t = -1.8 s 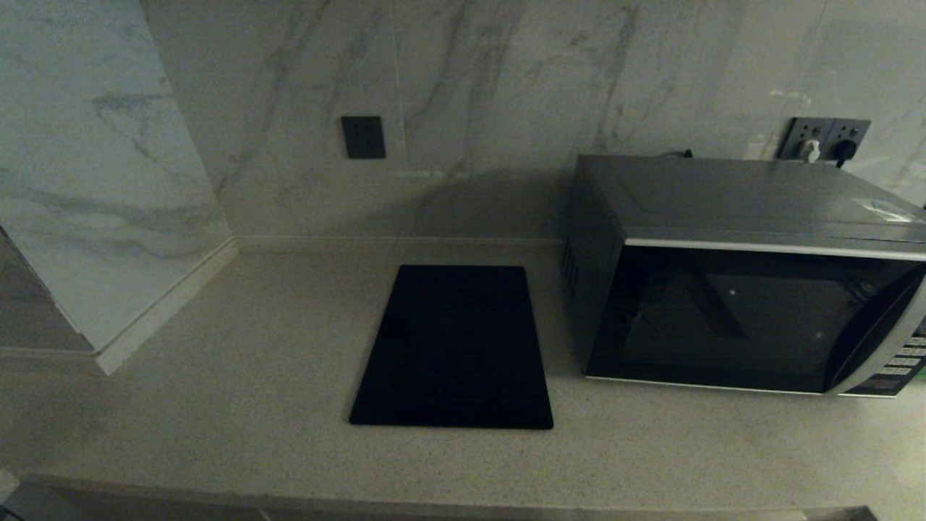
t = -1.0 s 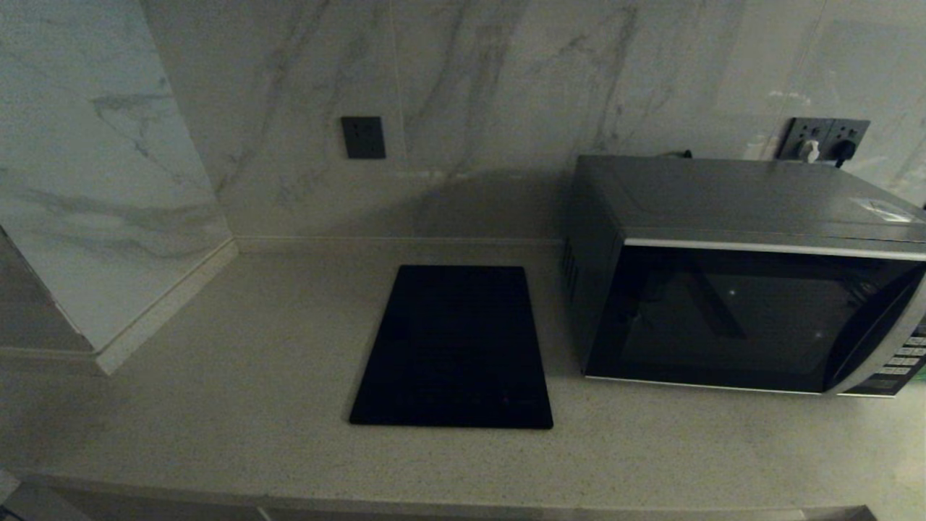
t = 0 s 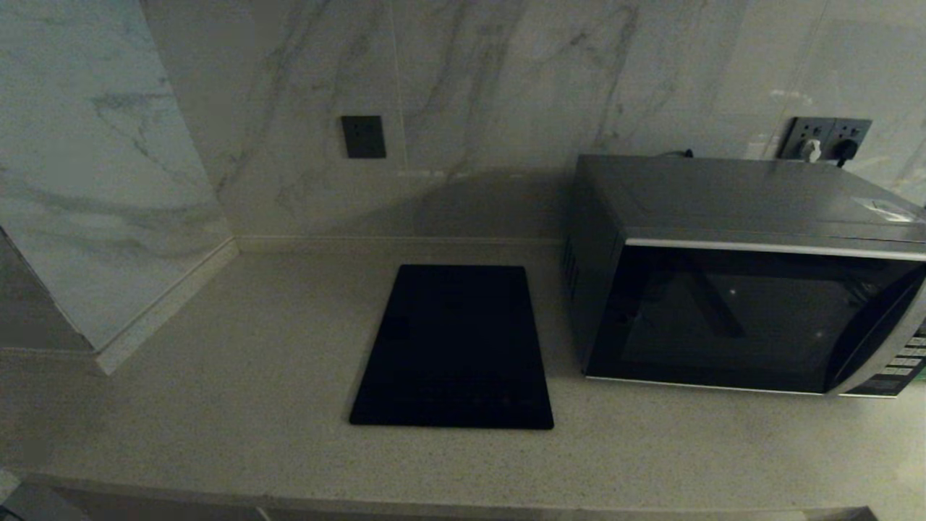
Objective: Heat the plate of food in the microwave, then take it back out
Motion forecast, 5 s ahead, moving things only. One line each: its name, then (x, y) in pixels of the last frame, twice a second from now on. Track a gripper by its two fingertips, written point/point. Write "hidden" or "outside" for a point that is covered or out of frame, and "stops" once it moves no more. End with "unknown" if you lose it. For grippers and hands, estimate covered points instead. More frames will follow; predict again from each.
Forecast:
robot's right gripper: outside outside outside outside outside outside outside (865, 316)/outside (868, 329)/outside (861, 322)/outside (859, 323)/outside

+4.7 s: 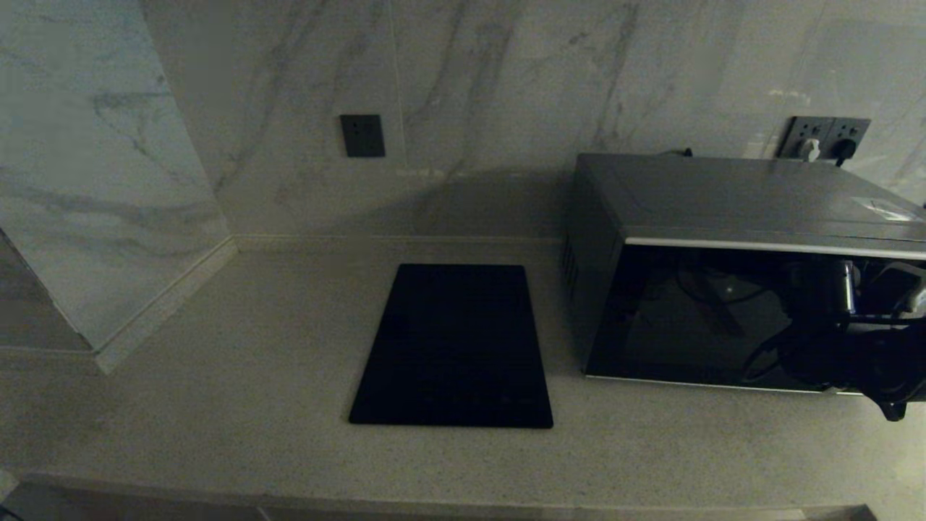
silver microwave with black door: (747, 272) (747, 271) (748, 270) (748, 269) (748, 269) (750, 268) (750, 268) (751, 268) (759, 271) (764, 275) (767, 279)
robot's right gripper: (858, 320)/outside (860, 329)/outside (864, 336)/outside (863, 327)/outside (861, 325)/outside (880, 337)/(912, 355) (893, 345)/(903, 351) (900, 352)/(910, 357) outside outside outside

